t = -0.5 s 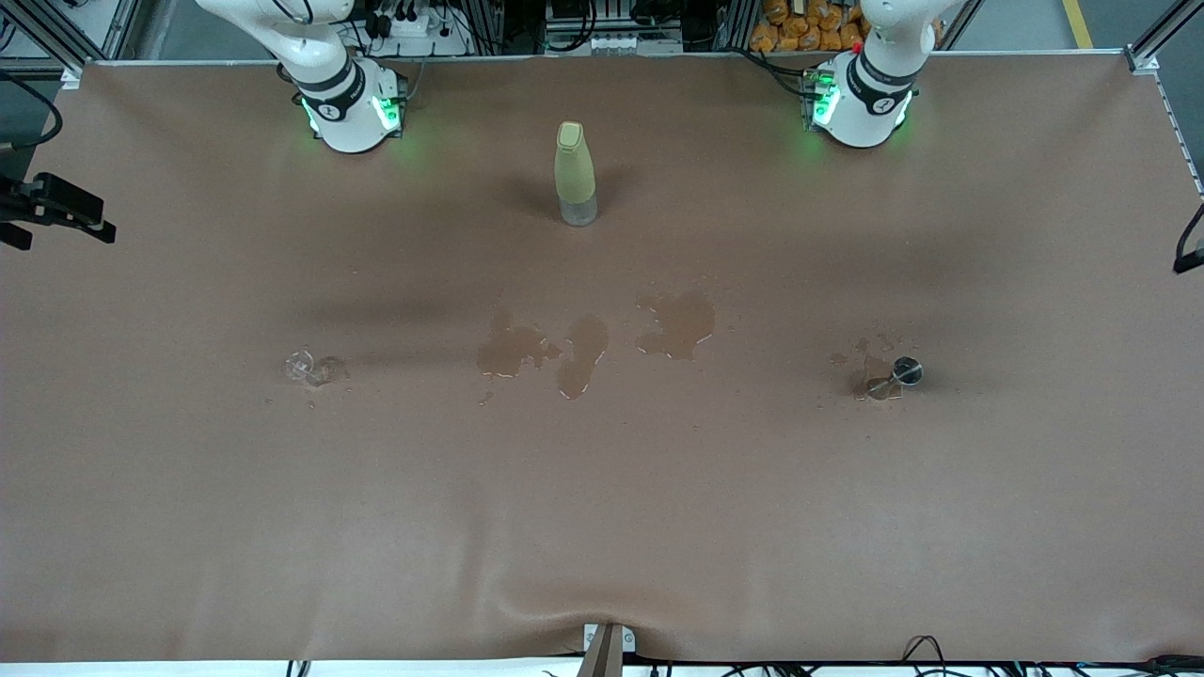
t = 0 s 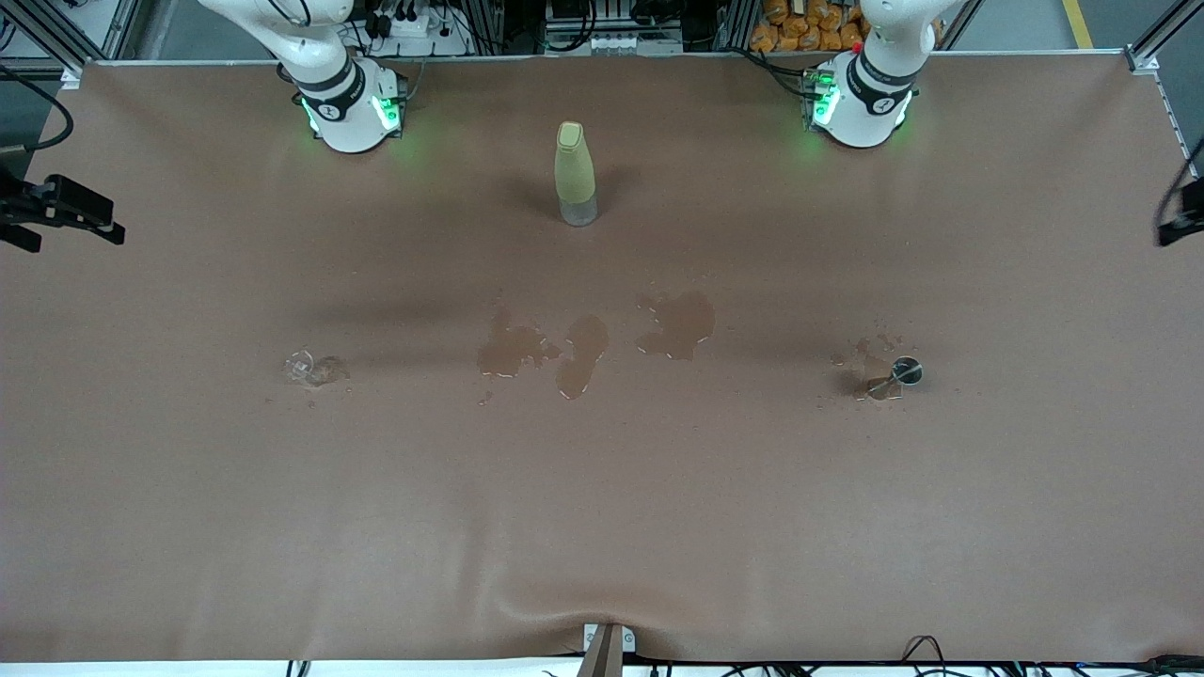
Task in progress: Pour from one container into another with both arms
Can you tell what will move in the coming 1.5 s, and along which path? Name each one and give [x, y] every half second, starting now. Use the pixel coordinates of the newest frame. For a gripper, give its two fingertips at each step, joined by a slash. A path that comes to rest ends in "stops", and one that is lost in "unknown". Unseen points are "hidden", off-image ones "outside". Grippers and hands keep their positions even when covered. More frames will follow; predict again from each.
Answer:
robot's left gripper: [1160, 243]/outside [1019, 250]/[1104, 260] [1043, 257]/[1127, 258] [1009, 269]/[1094, 266]

